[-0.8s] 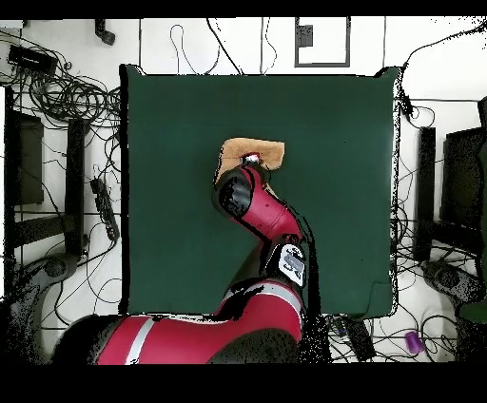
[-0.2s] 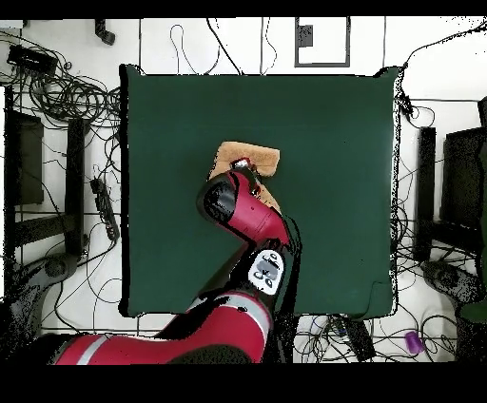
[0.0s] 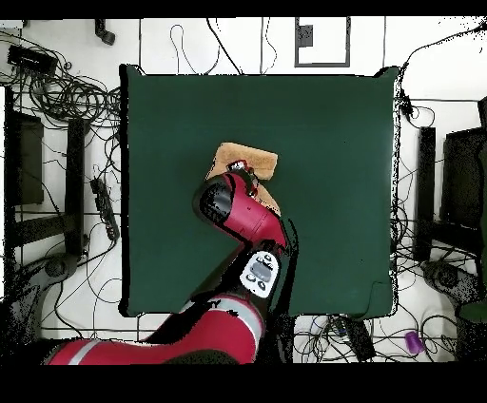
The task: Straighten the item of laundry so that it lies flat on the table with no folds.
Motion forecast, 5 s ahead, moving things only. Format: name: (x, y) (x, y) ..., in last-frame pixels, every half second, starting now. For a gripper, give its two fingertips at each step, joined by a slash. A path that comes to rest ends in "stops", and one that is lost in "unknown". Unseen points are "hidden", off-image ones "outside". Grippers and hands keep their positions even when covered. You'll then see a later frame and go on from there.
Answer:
orange towel: (243, 179) (239, 183) (237, 187) (235, 191) (234, 193) (234, 193) (234, 193) (234, 194) (234, 194) (233, 195) (225, 192)
gripper: (254, 172)/(254, 172) (245, 180)/(245, 180) (238, 184)/(238, 184) (229, 188)/(229, 188) (223, 189)/(223, 189) (225, 186)/(225, 186) (222, 189)/(222, 189) (223, 189)/(223, 189) (221, 191)/(221, 191) (213, 193)/(213, 193) (201, 187)/(201, 187)

